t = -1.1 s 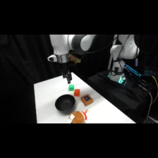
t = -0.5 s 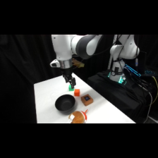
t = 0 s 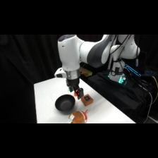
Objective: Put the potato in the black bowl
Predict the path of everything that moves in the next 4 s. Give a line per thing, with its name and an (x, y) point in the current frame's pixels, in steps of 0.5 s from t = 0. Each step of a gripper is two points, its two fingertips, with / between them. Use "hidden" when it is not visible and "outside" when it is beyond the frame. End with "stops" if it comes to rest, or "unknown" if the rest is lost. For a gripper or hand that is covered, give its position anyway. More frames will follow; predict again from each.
brown plush potato with red hat: (78, 118) (78, 118) (78, 118) (76, 118) (73, 115) (71, 112) (69, 108) (67, 103) (66, 98)
black robot gripper: (79, 99)/(71, 92) (83, 113)/(75, 105) (82, 122)/(75, 114) (78, 122)/(74, 117) (75, 119)/(72, 114) (73, 115)/(69, 111) (70, 111)/(67, 107) (68, 106)/(66, 102) (66, 101)/(64, 98)

